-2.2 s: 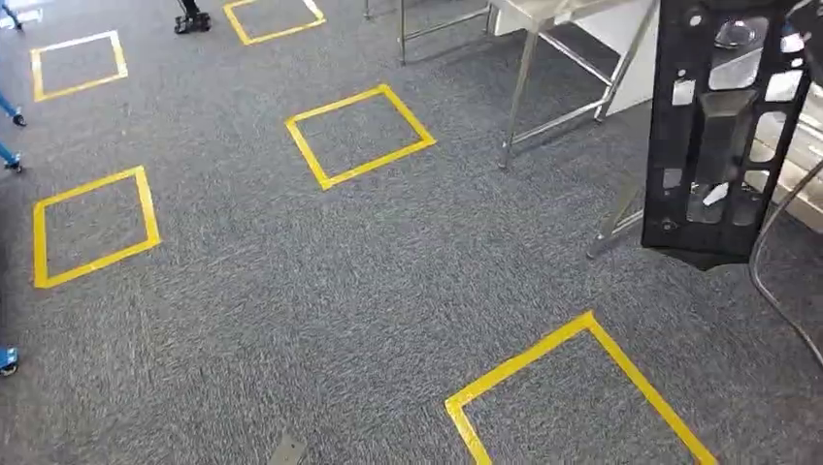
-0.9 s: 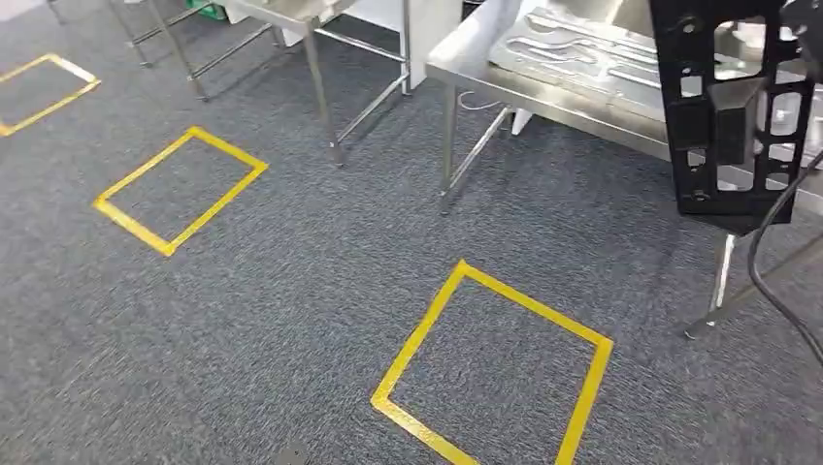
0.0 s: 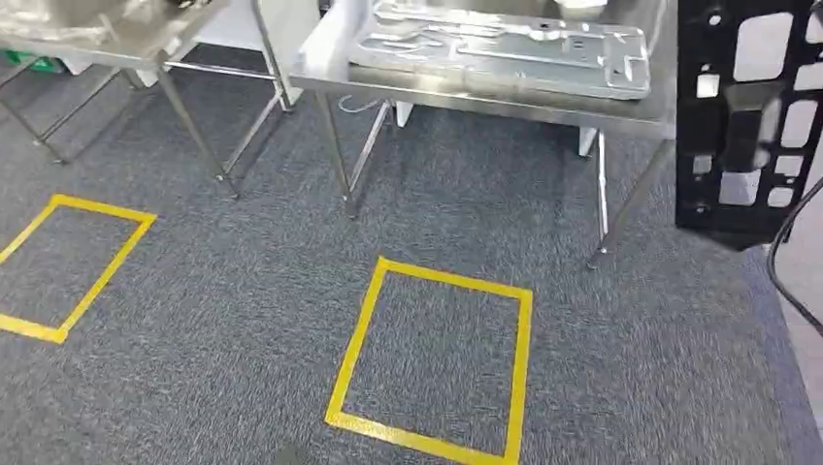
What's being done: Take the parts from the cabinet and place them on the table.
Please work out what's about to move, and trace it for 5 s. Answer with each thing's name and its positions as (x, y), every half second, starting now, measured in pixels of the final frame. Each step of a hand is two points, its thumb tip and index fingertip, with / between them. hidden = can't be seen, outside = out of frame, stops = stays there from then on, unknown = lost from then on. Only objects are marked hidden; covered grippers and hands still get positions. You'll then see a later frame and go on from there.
black plastic bracket: (752, 103) (748, 135) (756, 113) (738, 128) (734, 122) (760, 113) (751, 105) (711, 86) (662, 94) (639, 145) (658, 123)
right robot hand: outside outside outside outside outside outside outside outside outside (680, 69)/(687, 49) (694, 49)/(700, 28)

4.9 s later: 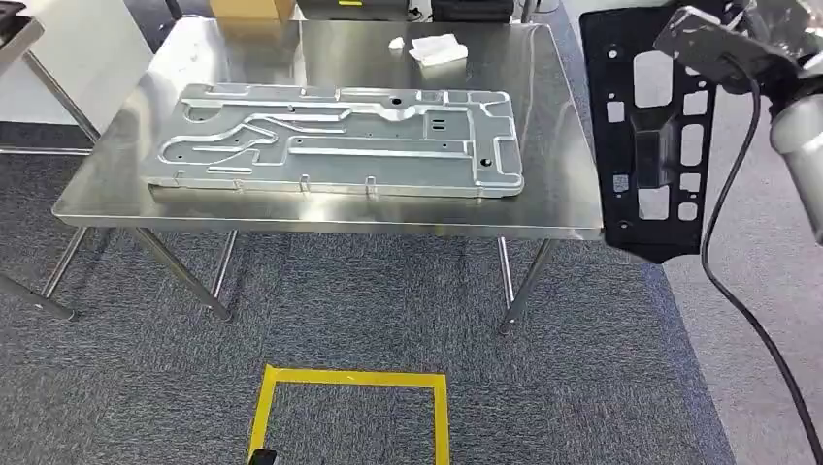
black plastic bracket: (653, 131) (678, 90) (683, 92) (743, 62) (724, 64) (705, 80) (707, 81) (708, 84) (599, 110) (489, 128) (424, 132)
right robot hand: (694, 49)/(700, 28) outside outside outside outside outside outside outside (504, 74)/(495, 44) (466, 76)/(457, 45) (401, 80)/(393, 46)

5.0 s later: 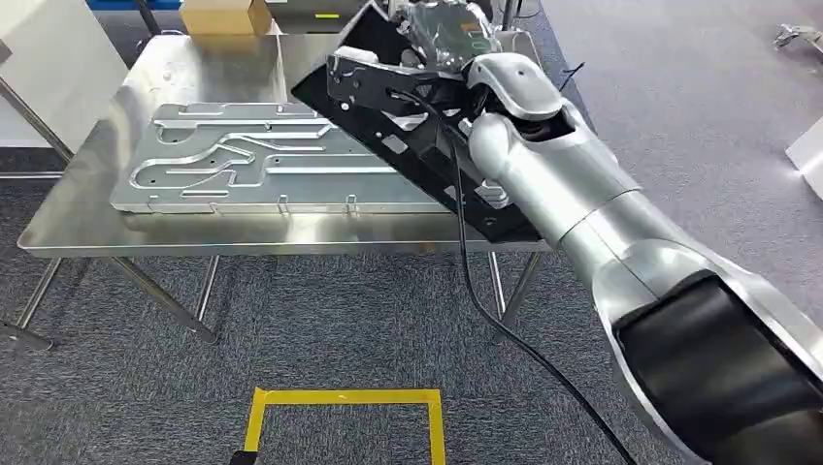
black plastic bracket: (424, 132) (456, 115) (487, 102) (509, 100) (520, 81) (519, 91) (520, 109) (482, 139) (444, 170) (426, 184) (404, 200)
right robot hand: (401, 80)/(393, 46) (453, 58)/(441, 52) (498, 42)/(483, 57) (516, 39)/(500, 56) (521, 19)/(506, 43) (521, 26)/(505, 50) (524, 46)/(508, 63) (469, 99)/(461, 96) (414, 152)/(414, 128) (383, 166)/(379, 143) (353, 178)/(348, 155)

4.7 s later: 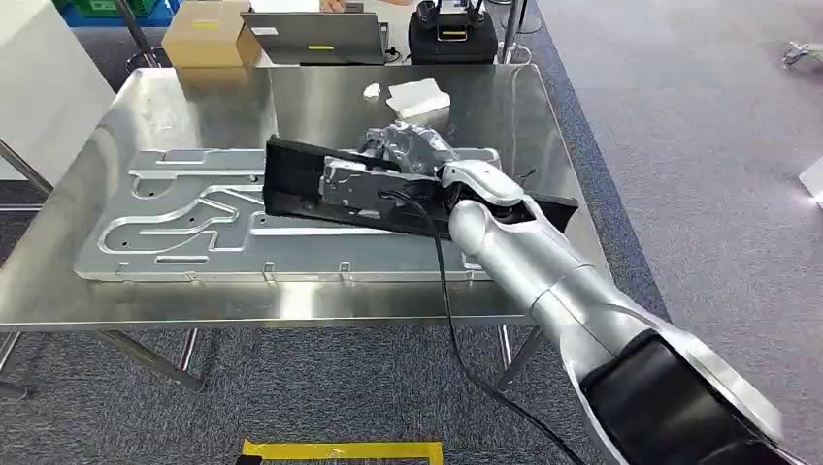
black plastic bracket: (417, 193) (396, 204) (380, 208) (364, 212) (347, 216) (303, 252) (281, 236) (301, 210) (339, 200) (370, 191) (370, 188)
right robot hand: (365, 175)/(360, 152) (345, 180)/(339, 157) (329, 186)/(322, 161) (314, 193)/(305, 165) (298, 199)/(288, 170) (267, 235)/(246, 206) (273, 212)/(250, 182) (302, 180)/(283, 151) (330, 167)/(316, 141) (353, 154)/(343, 131) (356, 141)/(348, 117)

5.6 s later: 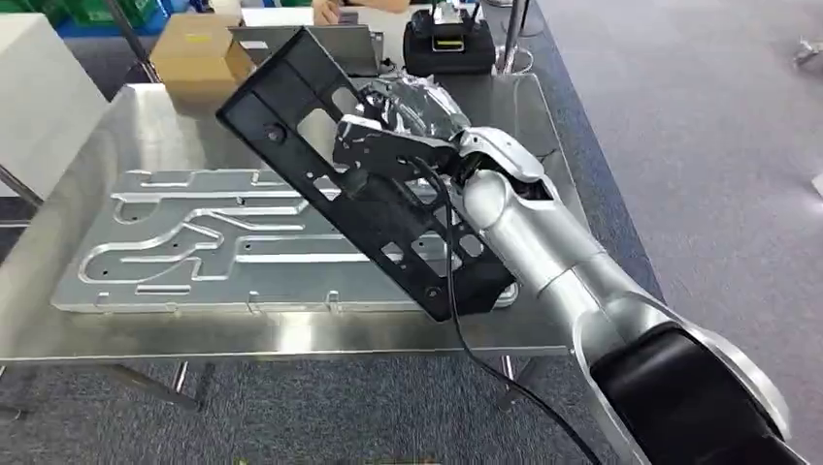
black plastic bracket: (370, 184) (394, 226) (419, 268) (434, 288) (446, 295) (457, 305) (460, 314) stops
right robot hand: (360, 126)/(355, 100) (357, 177)/(350, 152) (354, 229)/(344, 203) (363, 253)/(352, 225) (382, 257)/(374, 229) (398, 259)/(392, 230) (402, 258)/(397, 224) (404, 254)/(399, 216) (407, 245)/(402, 208) (411, 239)/(406, 199) (407, 211)/(403, 169)

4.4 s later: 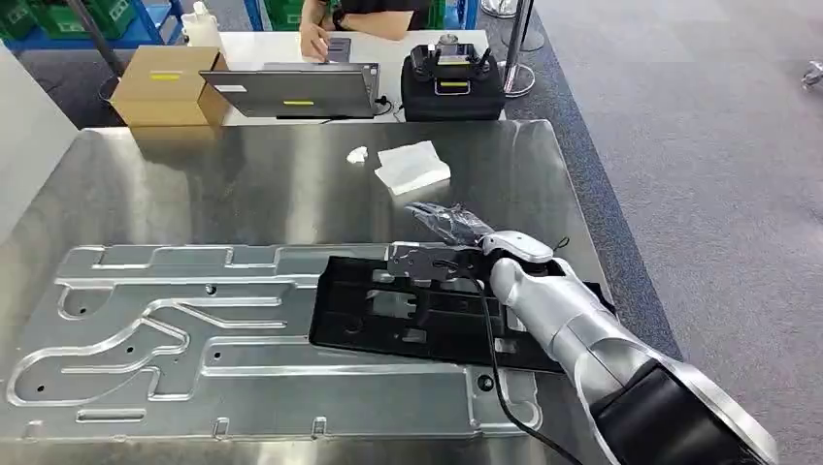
black plastic bracket: (460, 315) (460, 316) (464, 299) (470, 270) (476, 241) (507, 212) (487, 177) (487, 146) (487, 114) (496, 96) (484, 82)
right robot hand: (411, 244)/(406, 206) (408, 217)/(404, 175) (410, 210)/(407, 169) (416, 217)/(415, 178) (422, 224)/(423, 188) (424, 227)/(415, 191) (424, 229)/(413, 190) (425, 270)/(413, 233) (425, 311)/(414, 276) (431, 334)/(420, 301) outside

